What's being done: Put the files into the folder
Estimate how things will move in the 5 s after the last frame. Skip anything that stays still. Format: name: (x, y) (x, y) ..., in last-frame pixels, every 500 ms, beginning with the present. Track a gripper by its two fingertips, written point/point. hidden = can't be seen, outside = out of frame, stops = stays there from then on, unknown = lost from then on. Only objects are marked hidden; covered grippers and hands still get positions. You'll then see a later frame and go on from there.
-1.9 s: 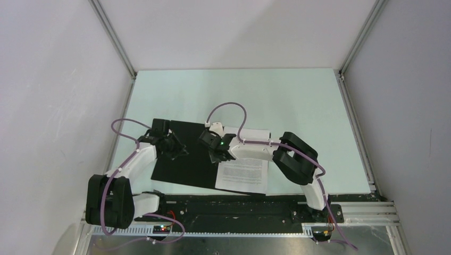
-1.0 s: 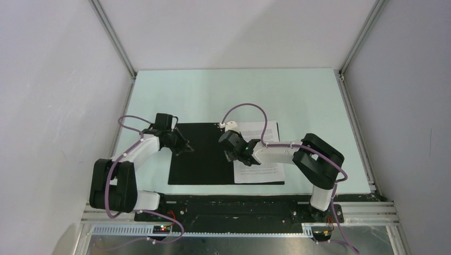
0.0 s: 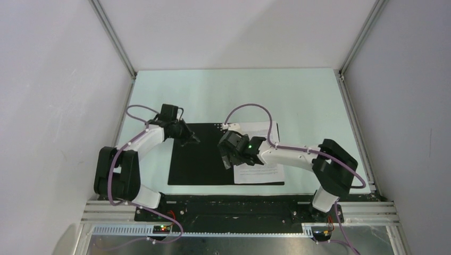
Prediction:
red folder with black interior: (226, 154) (226, 154) (227, 154) (228, 155) (229, 155) (234, 155) (240, 154) stops
white printed sheets: (257, 152) (257, 152) (258, 153) (259, 154) (260, 154) (265, 153) (270, 151) stops
robot's left gripper: (198, 142)/(199, 141) (214, 129)/(219, 126) (230, 141)/(234, 139) (231, 144)/(235, 142) (230, 146)/(233, 143) (234, 146)/(237, 143) (238, 145)/(241, 142) stops
robot's right gripper: (228, 162)/(244, 156) (226, 142)/(234, 141) (229, 147)/(236, 146) (236, 150)/(242, 149) (236, 151)/(242, 150) (241, 152)/(247, 151) (246, 150)/(251, 149) (241, 146)/(248, 146) (242, 143)/(247, 143) (243, 147)/(246, 147) (243, 147)/(247, 147)

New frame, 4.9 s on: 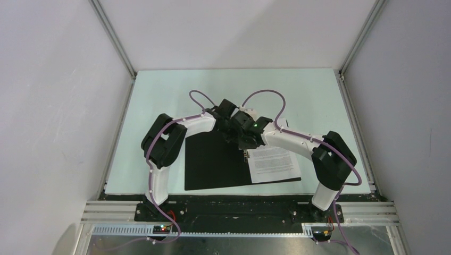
robot's right gripper: (243, 147)/(247, 147) (243, 145)/(246, 145) (245, 147)/(247, 147) (246, 154)/(248, 154) (246, 158)/(247, 158) (246, 158)/(248, 158) (248, 158)/(249, 158) (248, 160)/(249, 160) (247, 159)/(248, 159) (246, 160)/(249, 160) (248, 160)/(258, 159)

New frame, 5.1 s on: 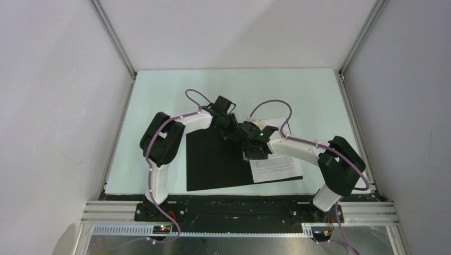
red folder with black interior: (242, 154) (242, 154) (242, 155) (243, 157) (244, 157) (244, 157) (244, 157) (244, 157) (244, 149) (244, 144) (243, 142)
robot's left gripper: (237, 139)/(243, 136) (209, 128)/(217, 123) (203, 136)/(210, 130) (201, 138)/(208, 132) (201, 138)/(208, 132) (201, 138)/(208, 133) (192, 144)/(200, 137) (183, 150)/(194, 141) (182, 156)/(197, 146) (188, 151)/(202, 141) (191, 138)/(203, 129)
robot's right gripper: (248, 158)/(258, 158) (243, 148)/(247, 147) (245, 151)/(247, 150) (246, 153)/(248, 153) (247, 156)/(249, 155) (248, 158)/(249, 158) (248, 158)/(249, 158) (249, 158)/(249, 158) (253, 147)/(253, 147) (252, 142)/(252, 142) (250, 144)/(250, 144)

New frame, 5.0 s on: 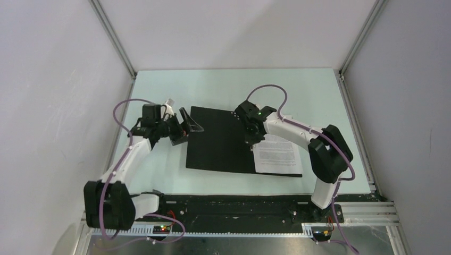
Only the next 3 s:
red folder with black interior: (243, 142) (230, 141) (232, 144) (236, 144) (240, 145) (243, 146) (245, 150)
white printed sheets: (275, 144) (256, 146) (247, 150) (247, 150) (247, 150) (247, 150) hidden
robot's left gripper: (191, 138)/(203, 129) (190, 131)/(201, 124) (201, 128)/(214, 123) (218, 125)/(233, 123) (232, 120)/(246, 117) (234, 130)/(247, 123) (235, 139)/(249, 133)
robot's right gripper: (251, 143)/(251, 143) (231, 148)/(231, 148) (222, 144)/(229, 144) (239, 133)/(250, 136) (240, 130)/(254, 132) (266, 130)/(283, 135) (269, 135)/(287, 141)

